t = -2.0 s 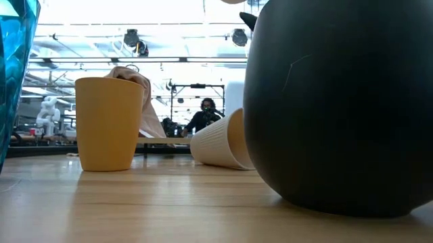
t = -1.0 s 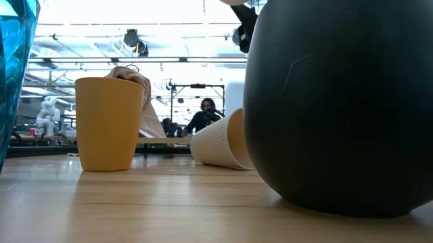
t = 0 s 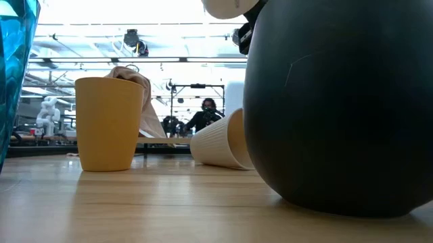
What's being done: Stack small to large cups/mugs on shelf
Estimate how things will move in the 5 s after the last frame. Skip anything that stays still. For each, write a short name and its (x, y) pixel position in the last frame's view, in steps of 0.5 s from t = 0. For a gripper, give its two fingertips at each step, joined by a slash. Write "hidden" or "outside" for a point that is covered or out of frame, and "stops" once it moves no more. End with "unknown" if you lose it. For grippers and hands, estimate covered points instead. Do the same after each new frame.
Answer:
small white cup: (231, 0) (241, 0) (251, 0) (261, 0) (251, 2) (263, 0) (257, 0) (242, 3) (234, 11) (228, 18) (227, 21)
robot's right gripper: (233, 2)/(230, 6) (231, 4)/(228, 7) (231, 7)/(231, 8) (228, 9)/(228, 9) (219, 21)/(219, 22) (244, 4)/(244, 4) (258, 17)/(259, 17) (252, 22)/(253, 22) (250, 27)/(251, 27) (246, 36)/(247, 36) (247, 41)/(247, 41)

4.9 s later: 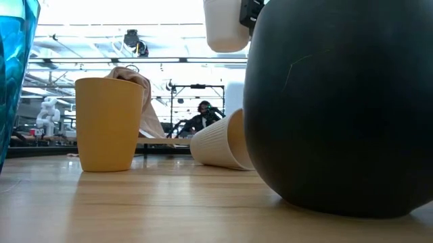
small white cup: (226, 23) (230, 14) (228, 22) (221, 47) (218, 59) (214, 69) (209, 77) (205, 86) (206, 94) (214, 101) (218, 107)
robot's right gripper: (247, 40)/(247, 40) (249, 27)/(249, 27) (245, 38)/(245, 38) (242, 62)/(243, 62) (241, 77)/(242, 77) (239, 81)/(239, 81) (234, 91)/(234, 91) (222, 99)/(222, 99) (235, 100)/(235, 100) (242, 109)/(242, 109) (247, 114)/(247, 114)

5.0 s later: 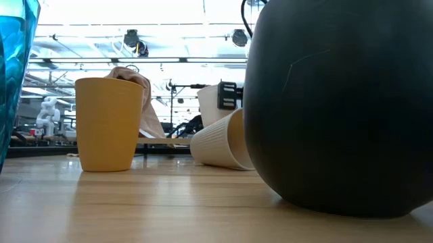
small white cup: (218, 107) (218, 109) (219, 111) (217, 114) (216, 117) stops
robot's left gripper: outside outside outside outside outside outside outside outside outside outside (116, 3)/(114, 2)
robot's right gripper: (247, 114)/(247, 114) (246, 118)/(246, 118) (246, 119)/(246, 119) (245, 119)/(247, 119) (240, 120)/(245, 121) (237, 118)/(245, 119) (236, 115)/(245, 116) (235, 116)/(248, 116) (235, 114)/(252, 113) stops

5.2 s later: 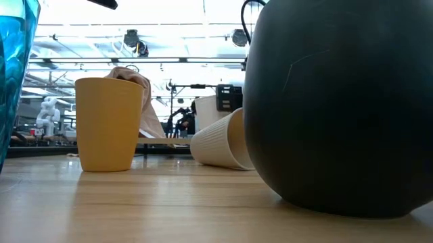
robot's right gripper: (236, 112)/(252, 113) (233, 113)/(253, 111) (237, 115)/(258, 112) (243, 110)/(264, 108) (241, 113)/(262, 112) (240, 96)/(261, 94) (248, 50)/(268, 50) (257, 32)/(269, 42) (253, 43)/(262, 52) (247, 65)/(254, 69) (261, 86)/(266, 88)

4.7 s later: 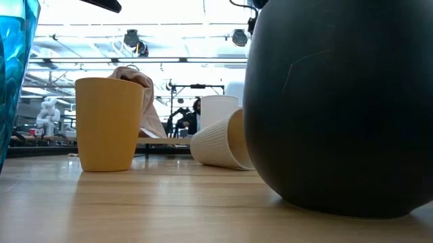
small white cup: (219, 117) (219, 117) (219, 117) (219, 117) (219, 117) (219, 117) (219, 117) (220, 117) (221, 117) (225, 117) (229, 117)
robot's left gripper: (120, 11)/(120, 10) (123, 14)/(123, 13) (124, 16)/(124, 15) (124, 16)/(124, 15) (124, 16)/(124, 15) (126, 19)/(126, 18) stops
robot's right gripper: (255, 78)/(262, 80) (260, 96)/(265, 98) (265, 107)/(268, 108) (262, 109)/(265, 110) (242, 95)/(246, 100) (226, 102)/(230, 107) (227, 105)/(231, 110) (227, 109)/(230, 113) stops

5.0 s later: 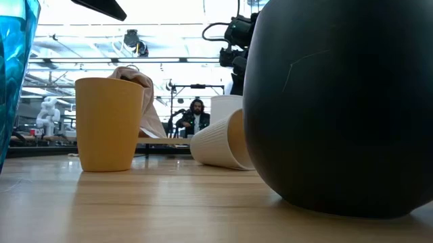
robot's left gripper: (125, 19)/(125, 19) (125, 19)/(125, 19) (124, 21)/(124, 20) (123, 29)/(123, 28) (125, 30)/(126, 30) stops
robot's right gripper: (229, 112)/(229, 112) (232, 113)/(232, 113) (232, 113)/(232, 113) (230, 105)/(231, 106) (250, 95)/(251, 96) (270, 104)/(270, 104) (273, 106)/(273, 106) (270, 105)/(270, 105) (270, 117)/(270, 116) stops

